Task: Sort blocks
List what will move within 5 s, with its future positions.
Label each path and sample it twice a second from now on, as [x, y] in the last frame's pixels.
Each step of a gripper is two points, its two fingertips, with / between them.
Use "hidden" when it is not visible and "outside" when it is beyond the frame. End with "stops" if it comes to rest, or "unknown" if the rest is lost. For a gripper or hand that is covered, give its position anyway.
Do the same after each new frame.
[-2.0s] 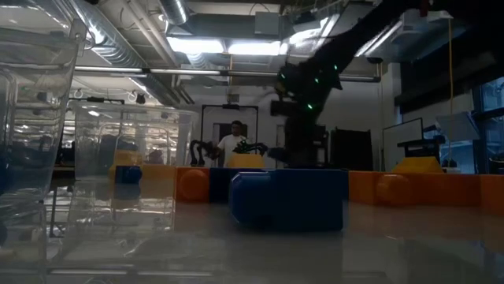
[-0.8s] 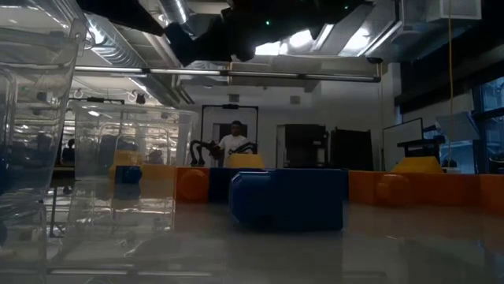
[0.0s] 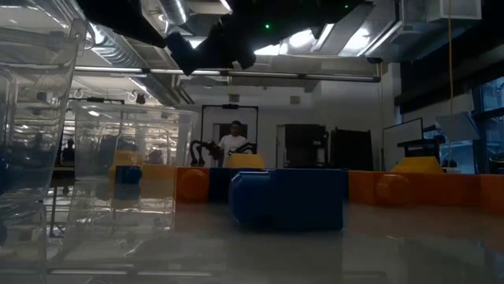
blue block: [182, 53] [183, 53] [185, 58] [185, 58] [181, 52] [142, 13] hidden hidden [17, 139] stops
robot's left gripper: [166, 45]/[162, 42] [178, 32]/[174, 28] [184, 46]/[181, 46] [183, 46]/[182, 46] [181, 43]/[179, 43] [141, 1]/outside outside outside outside stops
robot's right gripper: [179, 66]/[180, 63] [178, 64]/[180, 62] [179, 66]/[181, 64] [179, 66]/[181, 64] [176, 62]/[179, 59] [201, 49]/[200, 46] [220, 64]/[215, 62] [219, 63]/[216, 64] [232, 47]/[225, 62] [237, 84]/[243, 96] [240, 157]/[248, 149]

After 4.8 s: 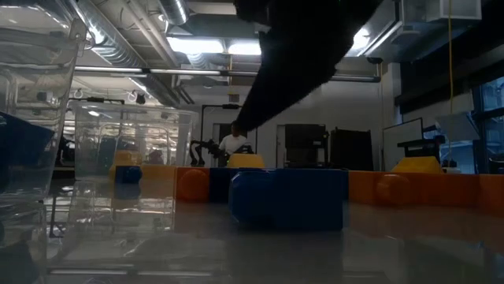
blue block: [239, 185] [249, 185] [258, 185] [262, 185] [264, 185] [264, 185] [264, 185] [266, 184] [279, 181] [264, 156] [217, 74]
robot's right gripper: [237, 130]/[245, 128] [249, 175]/[253, 166] [284, 183]/[283, 176] [291, 183]/[289, 176] [291, 188]/[289, 179] [295, 193]/[288, 173] [292, 181]/[285, 162] [293, 185]/[286, 164] [297, 188]/[293, 170] [290, 175]/[290, 174] [227, 88]/[227, 87]

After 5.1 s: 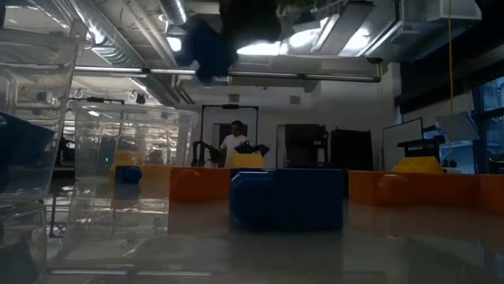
blue block: [17, 139] [17, 139] [17, 139] [17, 139] [17, 139] [20, 139] [30, 139] [39, 140] [49, 140] stops
blue block: [205, 50] hidden hidden hidden hidden hidden hidden hidden [17, 145] stops
clear plastic bin: [33, 112] [33, 112] [33, 112] [33, 112] [33, 112] [37, 112] [41, 113] [46, 113] [50, 114] stops
robot's left gripper: outside outside [49, 20]/outside [50, 22]/outside [51, 16]/outside stops
robot's right gripper: [216, 65]/[216, 65] outside outside outside outside outside outside outside/[41, 2] outside outside [185, 10]/[175, 2]

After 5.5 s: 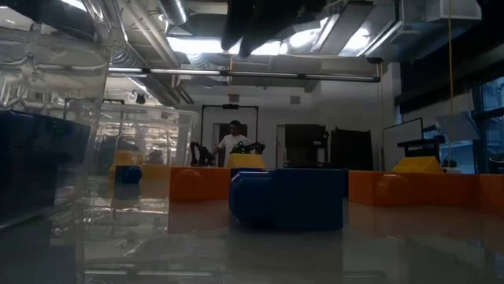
blue block: [128, 174] [128, 174] [128, 174] [128, 174] [128, 174] [125, 174] [122, 173] [130, 165] [150, 136] [157, 76] hidden
robot's left gripper: [103, 47]/[78, 36] [127, 90]/[108, 87] [136, 134]/[117, 137] [150, 154]/[131, 159] [142, 166]/[121, 171] [140, 172]/[119, 178] [134, 174]/[125, 176] [143, 165]/[136, 168] [168, 137]/[161, 139] [168, 37]/[161, 33] outside
robot's right gripper: [241, 57]/[225, 50] [254, 76]/[240, 69] [258, 80]/[244, 74] [285, 119]/[266, 112] [304, 141]/[284, 133] [299, 141]/[279, 132] [299, 141]/[279, 132] [302, 141]/[281, 135] [333, 138]/[303, 134] [379, 131]/[339, 130] [358, 77]/[301, 92]

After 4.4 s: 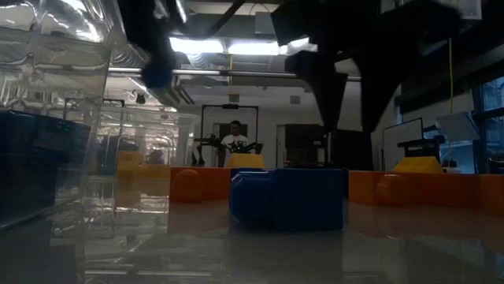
blue block: [157, 76] hidden hidden [2, 109] stops
blue block: [287, 200] [287, 200] [287, 200] [287, 200] [288, 200] [290, 201] [292, 202] [289, 196] [221, 86] [191, 2] hidden
blue block: [266, 187] [266, 187] [266, 187] [266, 187] [265, 181] [263, 177] hidden hidden [296, 190] stops
robot's left gripper: [174, 63]/[168, 61] outside outside [5, 19]/outside [3, 17]/outside [3, 17]/outside [3, 16]/outside [3, 16]/outside outside outside outside
robot's right gripper: [368, 133]/[331, 131] [370, 102]/[318, 109] [325, 102]/[269, 103] [340, 182]/[282, 161] [330, 200]/[289, 176] [350, 212]/[300, 186] [301, 194]/[285, 179] [283, 229]/[278, 205] [236, 183]/[239, 174] outside outside

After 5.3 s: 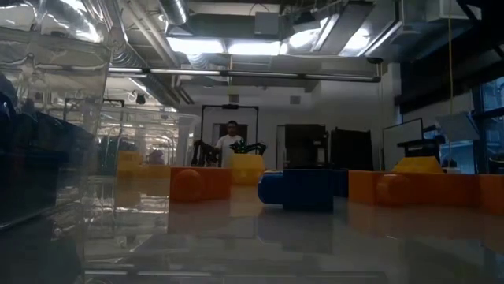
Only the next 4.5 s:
orange block: [200, 185] [200, 185] [200, 185] [200, 185] [200, 185] [200, 185] [201, 184] [202, 184] [208, 186] [218, 186]
robot's right gripper: outside outside outside outside [208, 72]/[228, 83] [195, 147]/[207, 135] [201, 180]/[202, 159] [206, 188]/[203, 173] [221, 184]/[213, 169] [228, 177]/[217, 161]

